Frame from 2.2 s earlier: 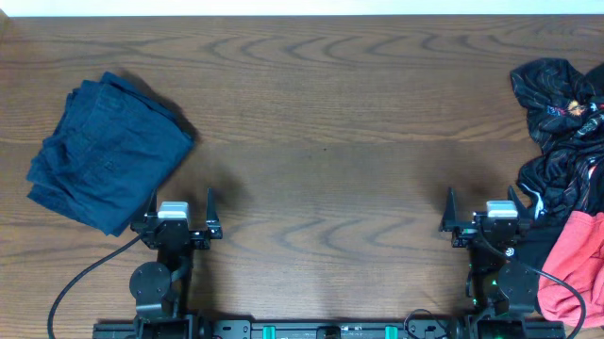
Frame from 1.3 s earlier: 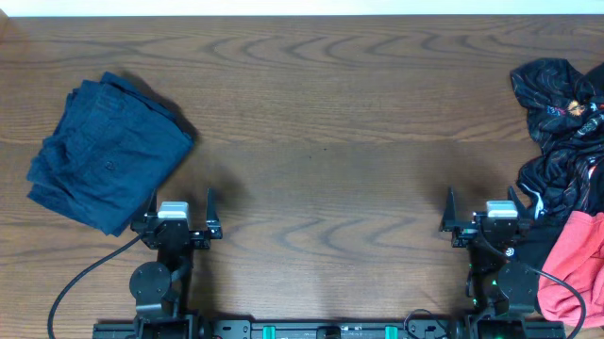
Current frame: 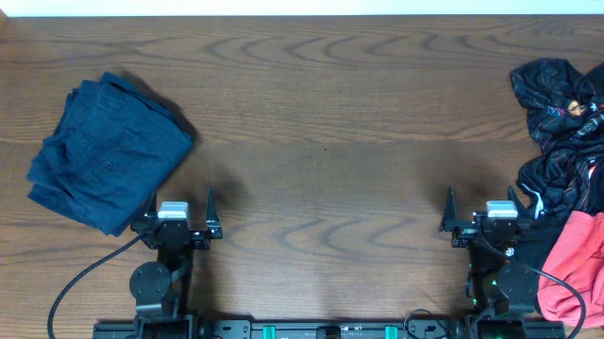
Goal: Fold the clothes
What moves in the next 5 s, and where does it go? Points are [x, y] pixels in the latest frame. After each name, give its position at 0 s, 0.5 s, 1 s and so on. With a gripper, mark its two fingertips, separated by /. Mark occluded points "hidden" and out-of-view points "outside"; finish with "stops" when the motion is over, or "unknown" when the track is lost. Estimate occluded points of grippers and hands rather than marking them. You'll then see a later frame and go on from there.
black patterned jersey: [564, 137] [564, 137] [564, 137] [564, 137] [564, 137] [564, 137] [519, 133] [473, 130] [434, 128] [425, 130] [424, 129]
robot's left gripper: [158, 191]/[209, 192] [158, 191]/[209, 192] [159, 192]/[209, 191] [165, 208]/[212, 204] [177, 209]/[224, 206] [184, 216]/[228, 210] [184, 216]/[228, 210] [184, 216]/[228, 210] [184, 216]/[228, 210] [199, 191]/[240, 189] [264, 195]/[299, 192]
robot's right gripper: [452, 188]/[507, 188] [452, 188]/[507, 188] [449, 187]/[503, 187] [455, 190]/[509, 194] [449, 173]/[499, 178] [507, 164]/[542, 182] [535, 197]/[545, 204] [429, 144]/[429, 144] [332, 138]/[344, 133] [434, 132]/[459, 136] [486, 157]/[520, 173]

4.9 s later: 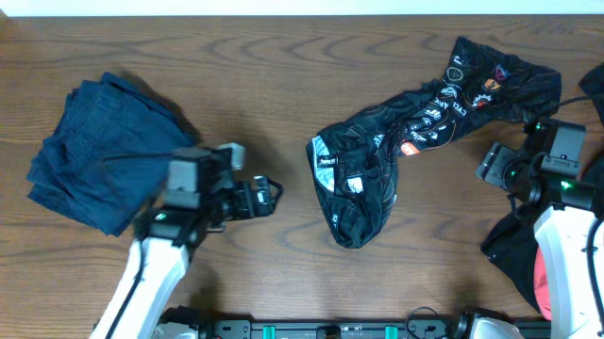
black patterned jersey: [425, 130] [423, 127] [422, 125] [421, 122] [419, 121] [419, 121] [406, 136] [383, 161] [383, 159] stops
robot's left gripper: [246, 193]/[282, 190] [313, 202]/[346, 200] [346, 208]/[347, 208] [254, 156]/[268, 150] [279, 156]/[310, 158] [279, 167]/[305, 171] [294, 169]/[295, 169] [257, 253]/[257, 253] [253, 237]/[254, 237] [256, 226]/[257, 226] [256, 221]/[256, 221]
robot's right gripper: [485, 156]/[520, 172] [486, 157]/[520, 174] [486, 157]/[520, 174] [486, 158]/[520, 175] [485, 158]/[520, 175] [485, 158]/[520, 175] [486, 158]/[520, 175] [483, 173]/[515, 189] [480, 134]/[505, 146] [407, 117]/[432, 120] [423, 117]/[427, 119]

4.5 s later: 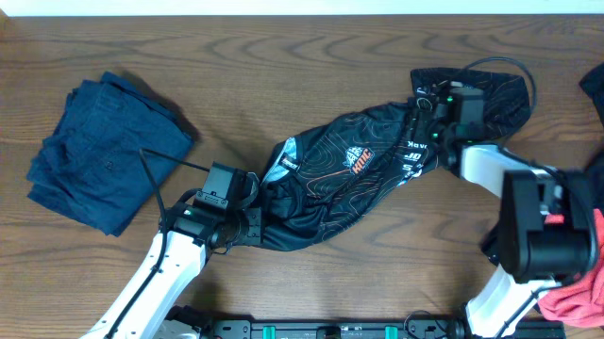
black patterned jersey: [383, 158] [382, 156] [380, 154] [379, 153] [379, 153] [379, 153] [380, 152] [382, 159] [381, 201] [377, 201] [377, 191]
robot's left gripper: [256, 226]/[257, 226] [256, 221]/[256, 221] [244, 214]/[245, 214] [244, 214]/[245, 214] [244, 214]/[245, 214] [244, 213]/[245, 213] [244, 213]/[245, 213] [234, 169]/[235, 169] [222, 220]/[223, 220] [217, 217]/[218, 217] [220, 210]/[221, 210]
robot's right gripper: [407, 117]/[432, 120] [423, 117]/[427, 119] [442, 111]/[459, 114] [422, 115]/[430, 117] [433, 103]/[446, 107] [428, 114]/[442, 118] [435, 119]/[435, 119] [522, 135]/[522, 135] [489, 215]/[501, 221] [479, 201]/[496, 210] [463, 215]/[463, 215]

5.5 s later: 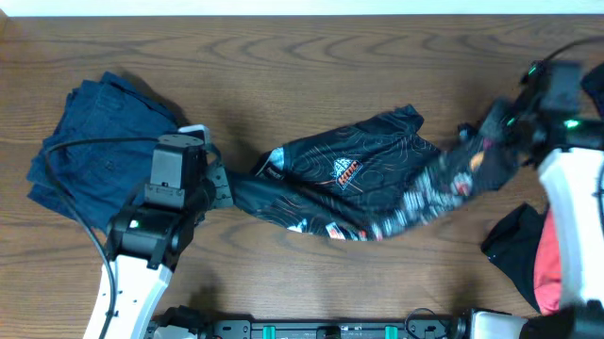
black patterned jersey: [377, 176] [376, 181] [377, 189] [377, 189] [377, 189] [377, 189] [373, 186] [367, 182] [370, 154] [379, 110] [386, 85]
robot's left gripper: [216, 173]/[217, 173] [200, 208]/[201, 208] [198, 220]/[199, 219] [198, 219]/[199, 219] [198, 219]/[200, 219] [201, 214]/[203, 214] [197, 134]/[198, 134] [199, 201]/[200, 201] [202, 203]/[204, 203] [208, 135]/[209, 135] [167, 43]/[168, 42]
robot's right gripper: [497, 120]/[497, 120] [541, 203]/[541, 203] [536, 224]/[541, 227] [513, 213]/[525, 222] [490, 201]/[519, 223] [489, 214]/[489, 214] [565, 107]/[565, 107] [490, 185]/[508, 198] [462, 208]/[477, 220] [488, 145]/[488, 145] [587, 29]/[587, 29]

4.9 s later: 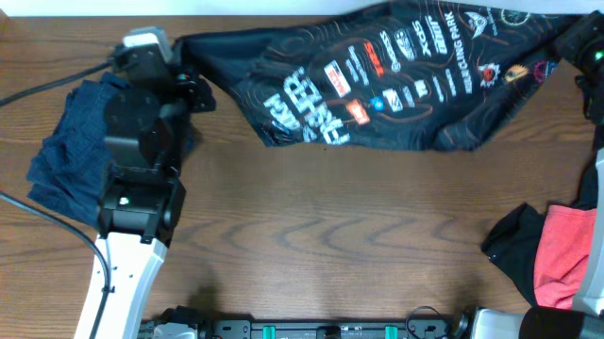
black patterned jersey: [387, 75] [384, 122] [381, 168] [379, 186] [373, 189] [373, 190] [377, 190] [382, 190] [383, 193] [385, 196] [381, 176]
robot's left gripper: [177, 46]/[178, 45] [205, 156]/[206, 156] [207, 210]/[209, 210] [208, 209]/[209, 209] [208, 209]/[210, 209] [208, 209]/[210, 209] [206, 210]/[211, 209] [215, 220]/[221, 219] [234, 220]/[263, 218] [265, 245]/[286, 247] [272, 202]/[273, 203]
robot's right gripper: [583, 20]/[583, 20] [578, 141]/[578, 141] [535, 198]/[555, 209] [489, 192]/[506, 204] [475, 188]/[492, 201] [474, 193]/[488, 202] [484, 198]/[484, 198] [534, 194]/[534, 194] [538, 197]/[538, 197] [539, 197]/[539, 197] [540, 177]/[540, 177]

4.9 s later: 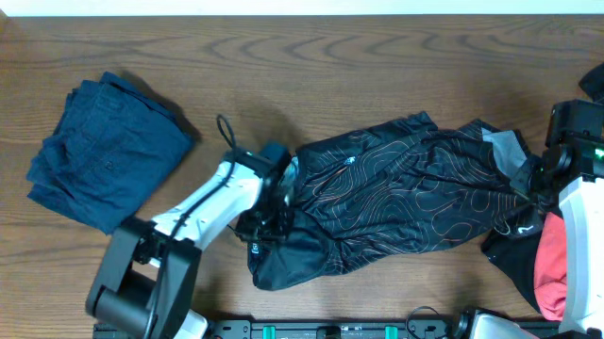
black patterned jersey: [385, 197] [366, 93] [372, 105] [378, 145] [372, 153] [370, 155] [370, 155] [358, 135] stops
robot's left gripper: [277, 240]/[277, 240] outside [201, 85]/[202, 85] [240, 185]/[241, 185] [233, 189]/[234, 189] stops
robot's right gripper: [540, 193]/[540, 193] [551, 66]/[551, 66] [533, 119]/[536, 121] [519, 140]/[530, 146] [472, 189]/[486, 196] [464, 210]/[476, 216] [467, 222]/[467, 222] [493, 117]/[495, 118] [485, 146]/[490, 148] [479, 169]/[503, 180] [486, 168]/[486, 168]

